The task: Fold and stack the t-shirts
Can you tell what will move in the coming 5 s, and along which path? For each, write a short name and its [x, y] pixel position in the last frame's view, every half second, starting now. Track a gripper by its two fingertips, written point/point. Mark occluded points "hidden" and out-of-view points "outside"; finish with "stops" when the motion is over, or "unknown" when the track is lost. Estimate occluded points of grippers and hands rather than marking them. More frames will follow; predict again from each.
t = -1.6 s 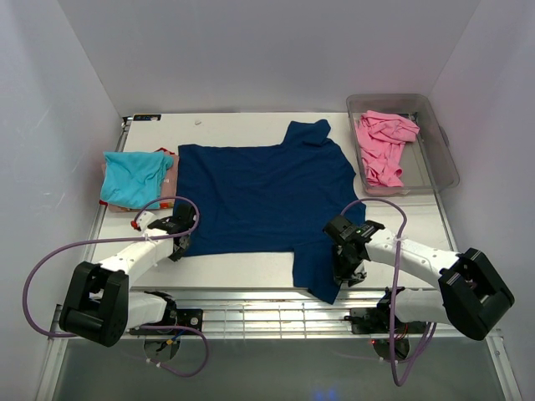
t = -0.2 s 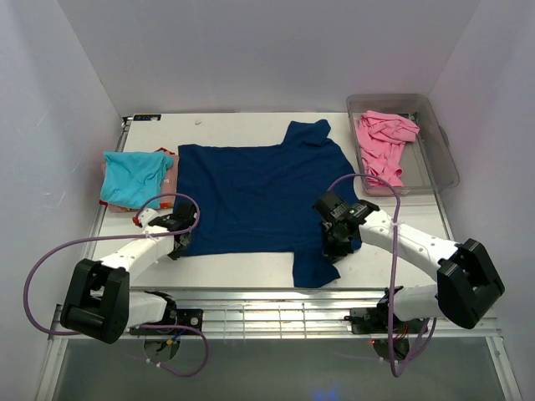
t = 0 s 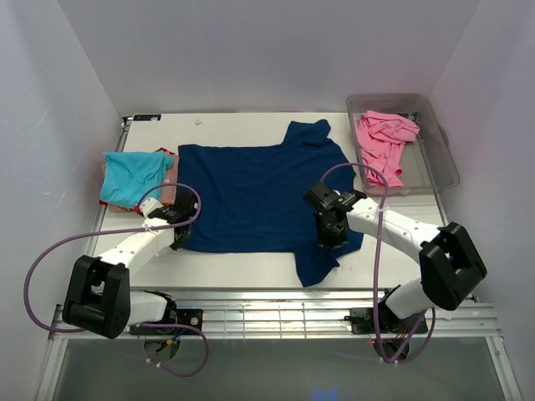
navy blue t-shirt: [274, 199] [274, 191] [273, 183] [273, 179] stops
robot's left gripper: [175, 241]/[175, 240] [175, 214]/[175, 214] [176, 203]/[176, 203] [180, 201]/[180, 201] [179, 191]/[179, 191] [172, 195]/[186, 181] [201, 169]/[203, 167] [249, 190]/[260, 186] [251, 194]/[262, 190] [246, 207]/[256, 203] [248, 209]/[258, 205]
robot's right gripper: [327, 248]/[327, 248] [335, 208]/[335, 208] [339, 185]/[339, 185] [339, 176]/[339, 176] [341, 176]/[341, 176] [339, 170]/[348, 169] [325, 173]/[336, 172] [314, 189]/[324, 189] [316, 193]/[316, 193] [310, 155]/[311, 155] [315, 160]/[322, 160]

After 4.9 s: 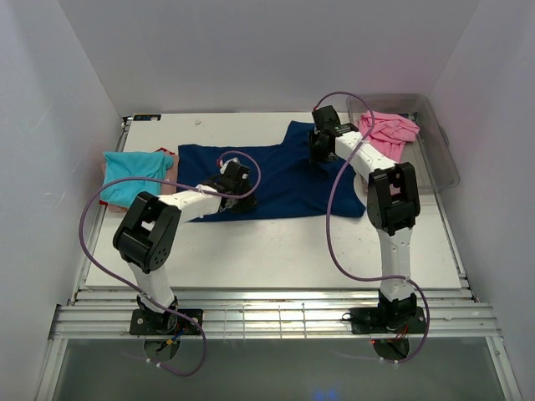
robot's left gripper: [246, 209]/[256, 205] [284, 199]/[295, 197] [287, 206]/[299, 205] [291, 209]/[302, 208] [291, 211]/[302, 211] [290, 212]/[301, 212] [290, 213]/[302, 213] [288, 218]/[299, 218] stops
robot's right gripper: [314, 162]/[322, 161] [318, 167]/[325, 166] [323, 174]/[330, 173] [330, 181]/[330, 181] [335, 159]/[335, 159] [340, 158]/[349, 157] [348, 183]/[353, 183] [351, 212]/[358, 212] [355, 219]/[356, 219] [351, 218]/[357, 218] [352, 226]/[356, 226]

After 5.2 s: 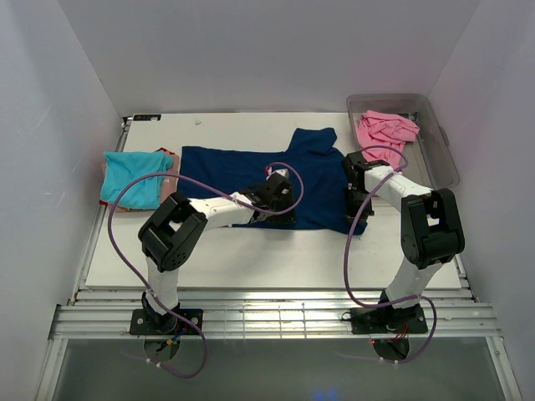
navy blue t-shirt: [276, 185] [276, 185] [276, 185] [276, 185] [276, 185] [276, 185] [274, 193] [274, 204] [274, 209] stops
robot's left gripper: [284, 221]/[295, 220] [282, 224]/[293, 223] [281, 225]/[294, 224] [301, 196]/[306, 196] [207, 207]/[207, 207] [195, 209]/[195, 209] [192, 221]/[192, 221] [189, 240]/[189, 240] [186, 206]/[195, 201] [176, 178]/[195, 171] [174, 168]/[192, 161]
robot's right gripper: [355, 225]/[355, 225] [360, 218]/[360, 218] [362, 213]/[366, 213] [364, 185]/[364, 185] [338, 198]/[338, 198] [332, 208]/[332, 208] [336, 223]/[336, 223] [342, 240]/[342, 240] [340, 202]/[344, 202] [324, 174]/[333, 173] [325, 174]/[334, 174]

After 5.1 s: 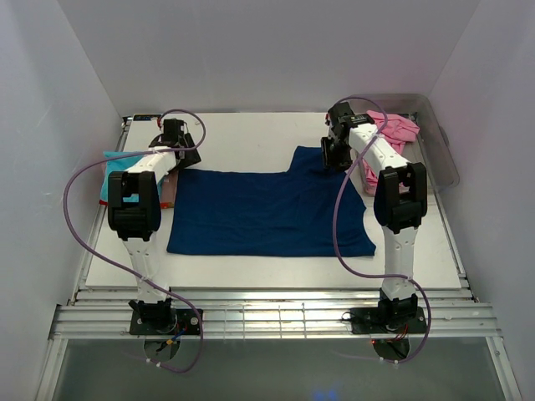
navy blue t-shirt: [274, 209] [274, 209] [274, 209] [274, 209] [274, 209] [274, 209] [274, 209] [274, 209] [274, 209] [274, 212] [271, 219]
robot's left gripper: [176, 169]/[194, 162] [180, 172]/[197, 166] [182, 170]/[189, 167] [185, 170]/[186, 169] [186, 177]/[187, 176] [186, 179]/[187, 178] [186, 180]/[187, 180] [185, 180]/[186, 180] [182, 168]/[182, 168] [180, 182]/[180, 182] [176, 189]/[176, 189]
robot's right gripper: [326, 174]/[335, 174] [327, 176]/[332, 176] [336, 180]/[336, 180] [343, 166]/[345, 167] [330, 147]/[338, 149] [329, 147]/[337, 149] [333, 143]/[344, 144] [335, 151]/[340, 151] [338, 152]/[338, 152] [336, 146]/[336, 146] [339, 188]/[339, 188]

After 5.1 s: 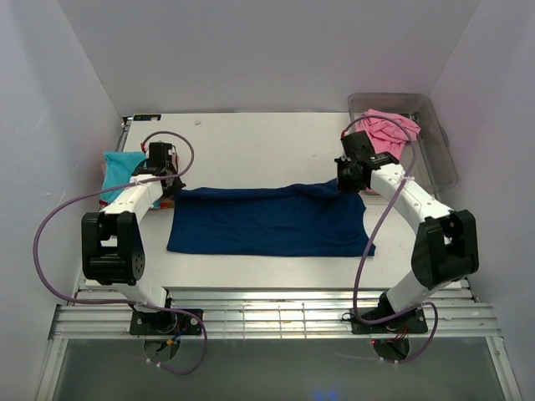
robot's left gripper: [175, 191]/[175, 191] [172, 207]/[172, 207] [161, 221]/[173, 215] [177, 203]/[177, 203] [176, 196]/[176, 196] [176, 196]/[176, 196] [180, 198]/[180, 198] [185, 198]/[185, 198] [192, 202]/[192, 202] [206, 204]/[206, 204] [207, 217]/[207, 217]
robot's right gripper: [341, 190]/[341, 190] [352, 206]/[352, 206] [351, 226]/[364, 225] [333, 211]/[343, 211] [326, 216]/[335, 215] [329, 212]/[329, 212] [318, 230]/[318, 230] [306, 240]/[306, 240] [305, 249]/[309, 248] [322, 229]/[322, 229] [333, 223]/[333, 223]

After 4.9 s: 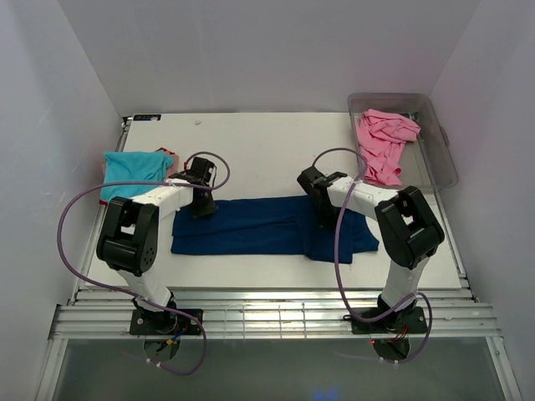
navy blue t-shirt: [276, 227] [268, 215] [264, 211] [263, 211] [263, 211] [265, 210] [270, 209] [273, 204] stops
robot's left gripper: [208, 217]/[208, 217] [209, 222]/[209, 222] [224, 248]/[224, 248] [250, 224]/[250, 224] [240, 248]/[240, 248] [247, 253]/[247, 253] [271, 256]/[271, 256] [275, 241]/[275, 241] [251, 213]/[271, 212] [236, 258]/[257, 257] [231, 279]/[249, 277]
robot's right gripper: [332, 227]/[332, 227] [327, 201]/[327, 201] [306, 169]/[306, 169] [301, 151]/[301, 151] [292, 154]/[292, 154] [300, 181]/[300, 181] [296, 169]/[296, 169] [291, 154]/[291, 154] [291, 151]/[298, 149] [293, 261]/[307, 256] [295, 282]/[309, 279]

